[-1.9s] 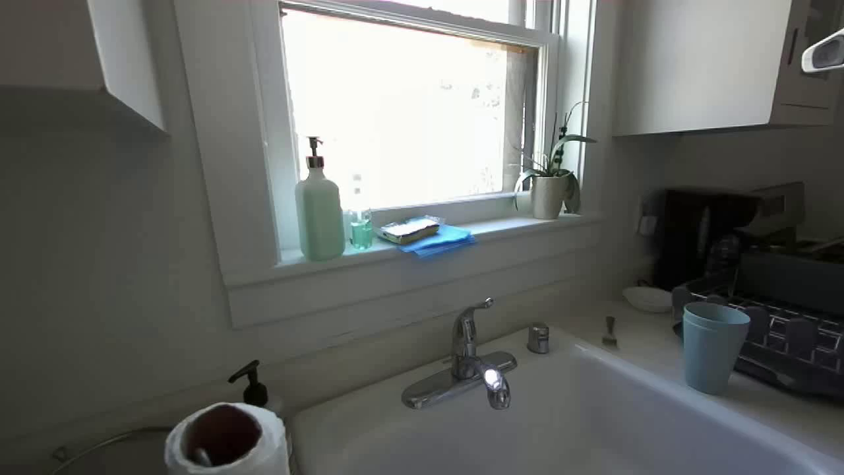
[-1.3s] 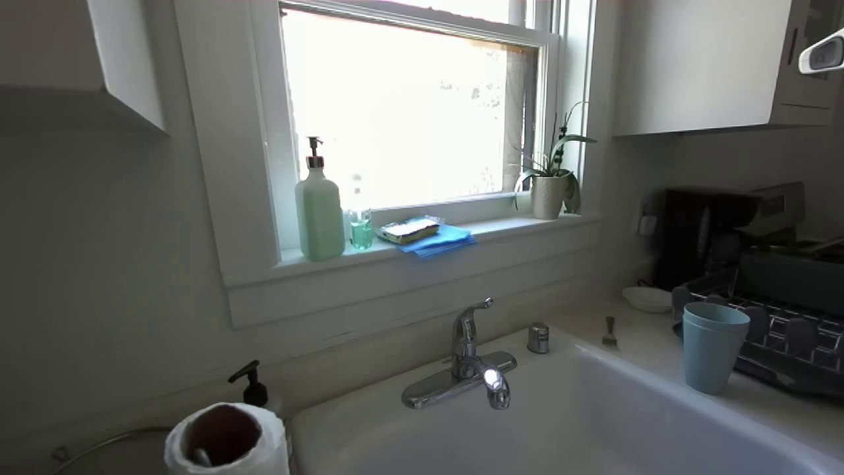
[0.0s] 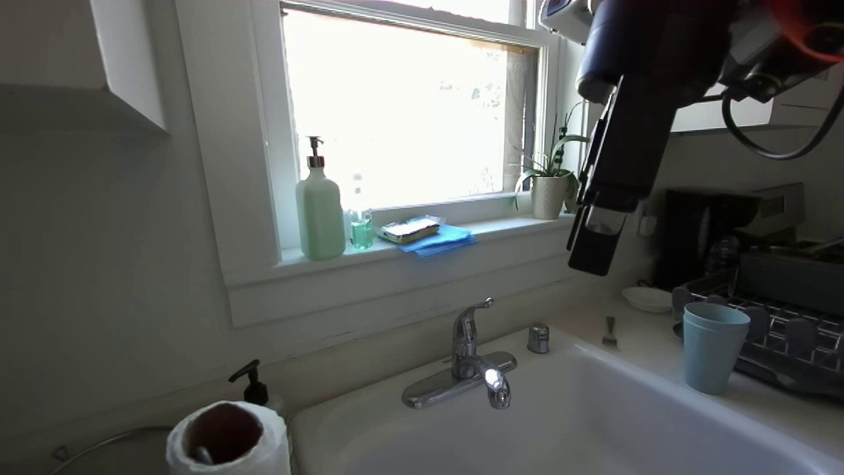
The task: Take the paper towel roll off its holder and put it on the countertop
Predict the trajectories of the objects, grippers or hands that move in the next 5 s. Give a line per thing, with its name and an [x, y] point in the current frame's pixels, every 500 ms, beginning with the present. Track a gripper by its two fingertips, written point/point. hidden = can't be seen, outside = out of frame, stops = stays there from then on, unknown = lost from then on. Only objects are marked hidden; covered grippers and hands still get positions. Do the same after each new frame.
white paper towel roll: [228, 445] [228, 445] [228, 445] [228, 445] [228, 445] [228, 445] [228, 445] [234, 443] [247, 441] [262, 433] [239, 416]
gripper: [582, 253]/[587, 272] [575, 253]/[578, 270] [492, 295]/[460, 311] [399, 327]/[319, 341] [344, 362]/[238, 382] [321, 396]/[199, 430] [325, 405]/[202, 443] [334, 402]/[216, 436] [327, 414]/[239, 442] [293, 424]/[265, 432] [261, 401]/[259, 402]

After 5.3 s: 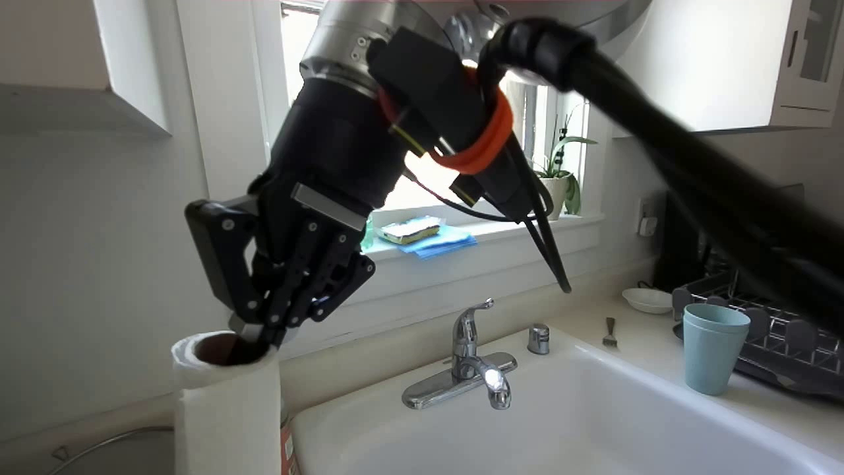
white paper towel roll: [227, 406] [200, 382] [188, 350] [162, 315] [126, 278] [91, 240] [67, 235] [56, 231] [70, 223] [123, 223] [240, 242]
gripper: [243, 378]/[240, 379] [216, 331]/[213, 331] [205, 279]/[202, 279] [206, 212]/[203, 211] [205, 156]/[201, 155] [213, 96]/[209, 94] [223, 18]/[220, 14] outside outside outside [396, 34]/[394, 33]

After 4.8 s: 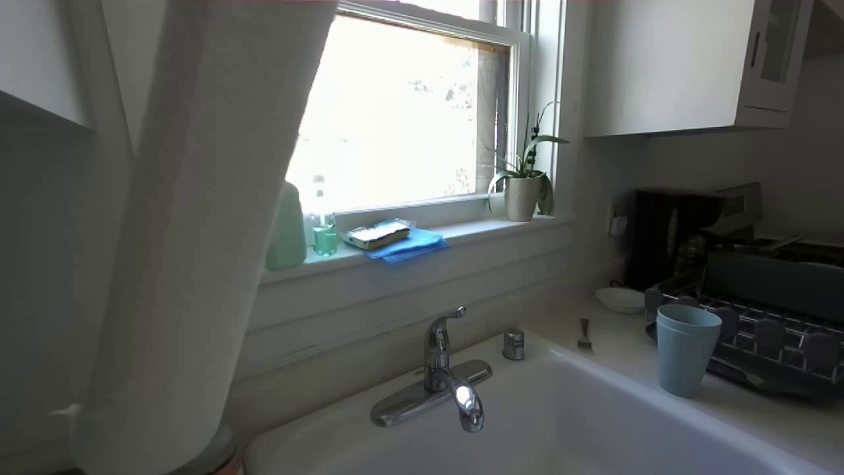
white paper towel roll: [200, 232] [299, 257] [307, 305] [308, 354] [297, 383] [282, 407] [266, 416] [251, 420] [247, 419] [216, 422] [192, 422]
gripper: outside [406, 99]/[405, 98] [407, 179]/[406, 179] [385, 248]/[384, 248] [367, 306]/[366, 306] [350, 340]/[349, 340] [342, 346]/[325, 353] [351, 326]/[299, 344] [358, 329]/[296, 351] [339, 347]/[266, 367] [323, 346]/[240, 357]

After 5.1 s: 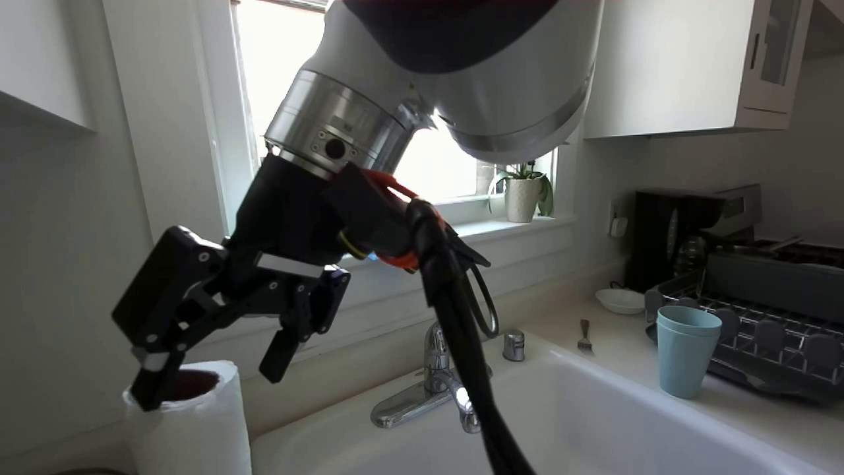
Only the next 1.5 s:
gripper: [323, 346]/[239, 355] [341, 330]/[262, 335] [382, 275]/[323, 267] [443, 266]/[412, 262]

